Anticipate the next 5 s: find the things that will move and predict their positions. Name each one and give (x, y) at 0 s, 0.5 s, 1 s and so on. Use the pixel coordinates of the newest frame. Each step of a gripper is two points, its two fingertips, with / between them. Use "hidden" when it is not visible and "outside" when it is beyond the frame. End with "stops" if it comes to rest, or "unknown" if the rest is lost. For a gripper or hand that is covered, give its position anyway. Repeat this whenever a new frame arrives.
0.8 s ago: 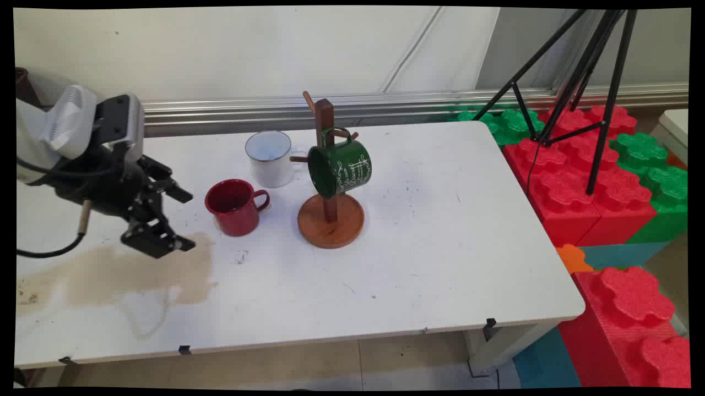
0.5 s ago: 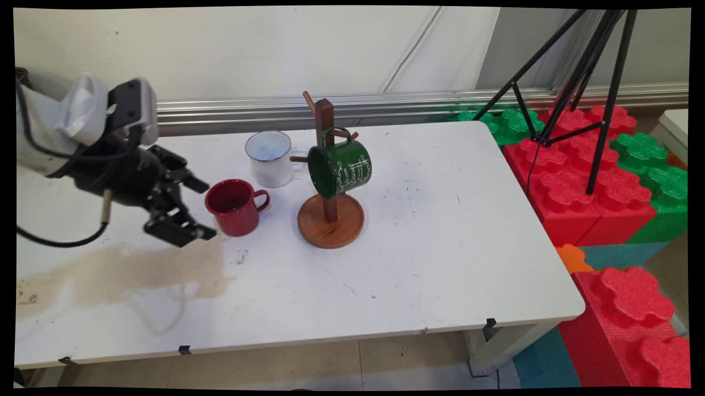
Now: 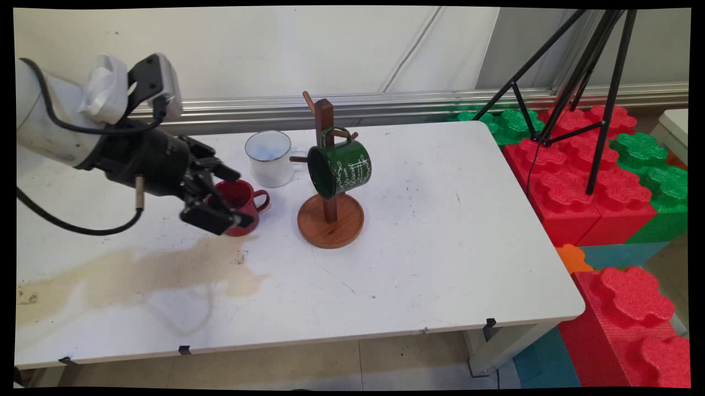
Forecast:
green patterned mug: (340, 166) (340, 166) (340, 166) (340, 166) (340, 166) (340, 166) (344, 164) (347, 164) (354, 164) (361, 166) (360, 182)
black robot gripper: (250, 221)/(238, 176) (285, 213)/(267, 172) (314, 202)/(292, 166) (341, 194)/(318, 163) (356, 192)/(332, 162) (364, 188)/(344, 163) (360, 180)/(351, 170) (360, 178)/(354, 172) (365, 181)/(360, 174) (371, 186)/(366, 180) (364, 206)/(360, 199)

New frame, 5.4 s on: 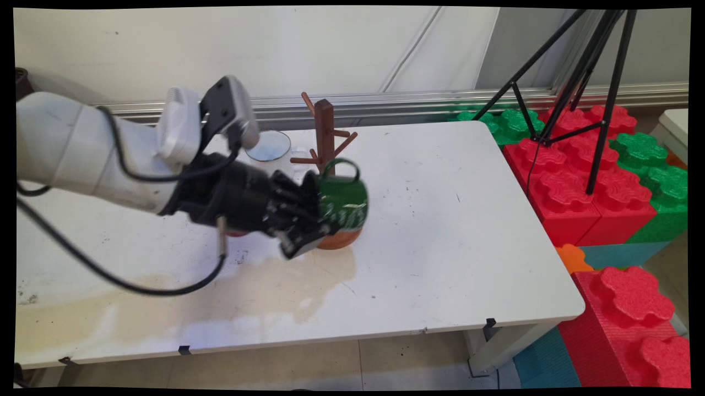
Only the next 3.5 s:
green patterned mug: (336, 201) (279, 217) (229, 216) (183, 219) (156, 233) (153, 244) (154, 250) (154, 252)
black robot gripper: (336, 228)/(335, 220) (273, 242)/(274, 234) (219, 239)/(221, 231) (173, 241)/(176, 234) (146, 254)/(148, 246) (143, 263)/(145, 255) (145, 268)/(146, 261) (145, 270)/(146, 263)

